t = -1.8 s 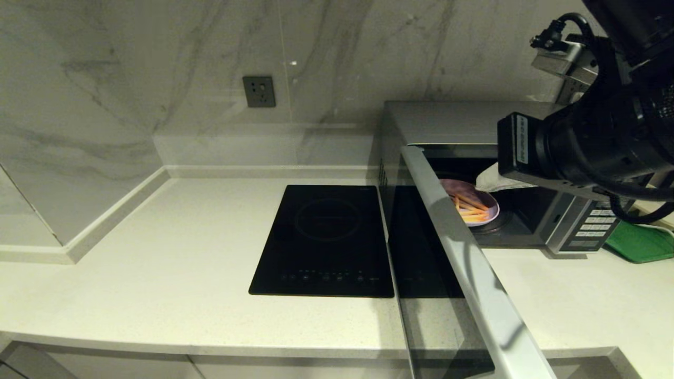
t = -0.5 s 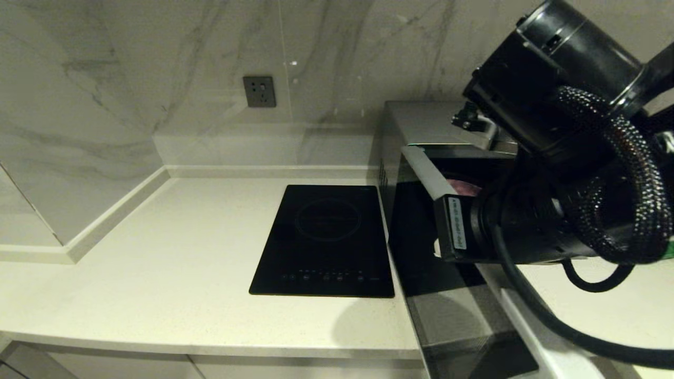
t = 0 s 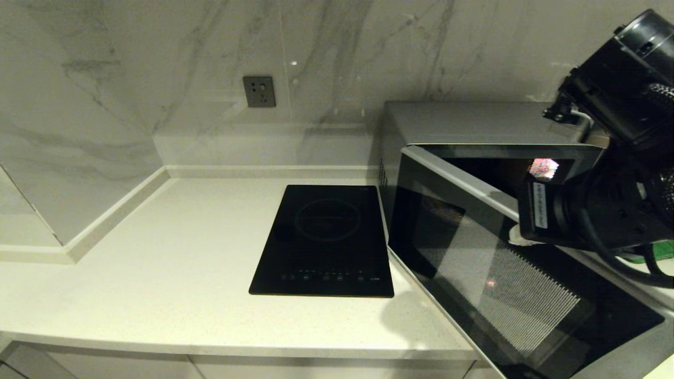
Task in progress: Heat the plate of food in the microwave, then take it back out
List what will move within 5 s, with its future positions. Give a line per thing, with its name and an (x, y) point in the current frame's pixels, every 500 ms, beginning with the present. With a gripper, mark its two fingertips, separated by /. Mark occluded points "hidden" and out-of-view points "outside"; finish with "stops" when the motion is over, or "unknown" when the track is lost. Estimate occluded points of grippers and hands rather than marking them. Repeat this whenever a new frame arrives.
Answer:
microwave door with dark glass: (507, 267) (522, 240) (516, 224) (509, 210) (506, 207) (504, 204) stops
robot's right gripper: (519, 236)/(521, 237) (605, 226)/(608, 227) (621, 208)/(623, 208) (618, 193)/(620, 194) (600, 177)/(602, 177) (592, 168)/(594, 169) (588, 166)/(589, 166) (612, 191)/(613, 192) outside (662, 304)/(663, 305) (620, 293)/(620, 294)

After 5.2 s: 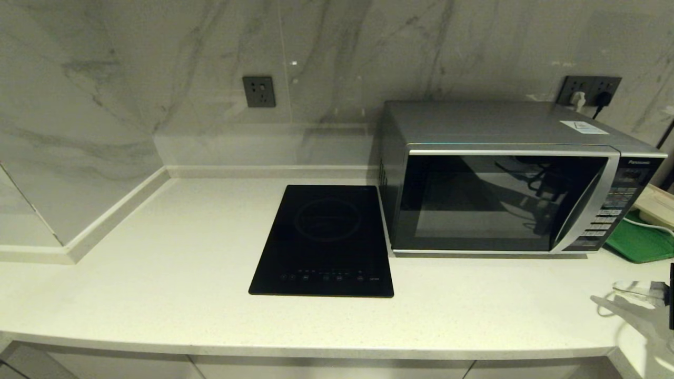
robot's right gripper: (613, 289)/(613, 290) (594, 278)/(594, 278) (593, 267)/(593, 268) (591, 257)/(591, 257) (586, 252)/(586, 253) (582, 247)/(582, 247) (583, 244)/(583, 245) (584, 247)/(584, 247) (596, 254)/(596, 255) (627, 249)/(627, 250) (642, 237)/(643, 237)

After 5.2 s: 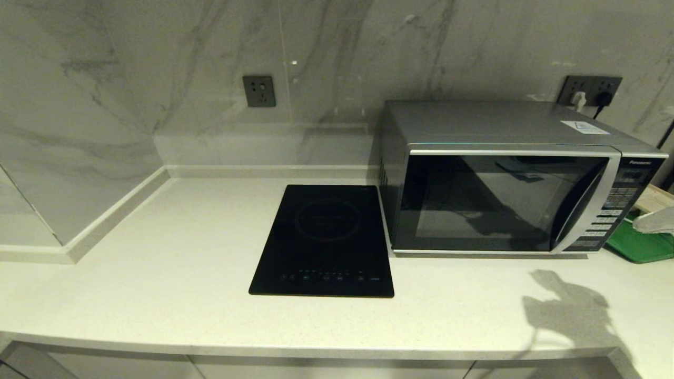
robot's right gripper: (638, 226)/(639, 226) outside outside outside outside outside outside stops

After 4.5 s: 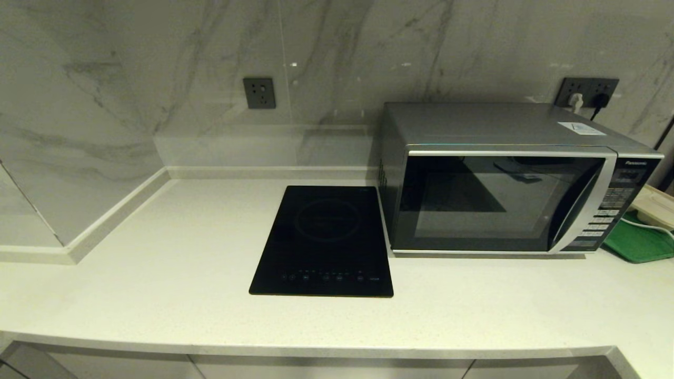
robot's right gripper: outside outside outside outside (652, 234)/(654, 234) (595, 233)/(597, 233) (579, 232)/(590, 230) (564, 227)/(609, 223) (562, 220)/(618, 220) (554, 217)/(612, 221) (567, 214)/(627, 221)

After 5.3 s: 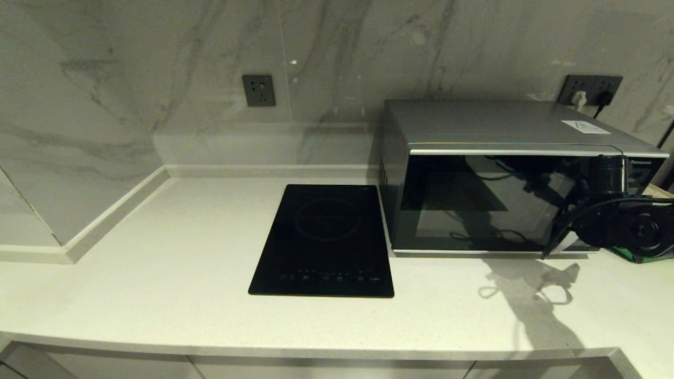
robot's right gripper: (577, 213)/(637, 222) (580, 214)/(639, 226) (583, 212)/(642, 225) (588, 217)/(651, 232) (590, 226)/(655, 241) (579, 217)/(641, 232) (571, 209)/(630, 223) (566, 215)/(626, 228) (569, 206)/(627, 220) (574, 207)/(632, 221) (577, 209)/(636, 224)

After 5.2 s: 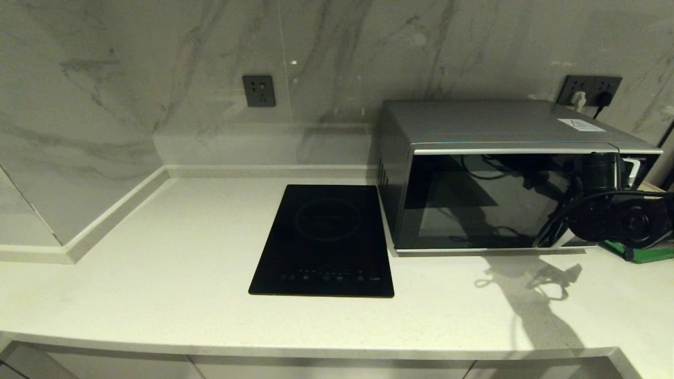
robot's right gripper: (580, 208)/(639, 224) (583, 209)/(642, 226) (593, 217)/(657, 234) (581, 218)/(647, 233) (565, 209)/(625, 223) (572, 209)/(630, 223) (584, 206)/(644, 221) (590, 209)/(650, 228) (610, 214)/outside (567, 221)/(631, 236) (591, 211)/(612, 215)

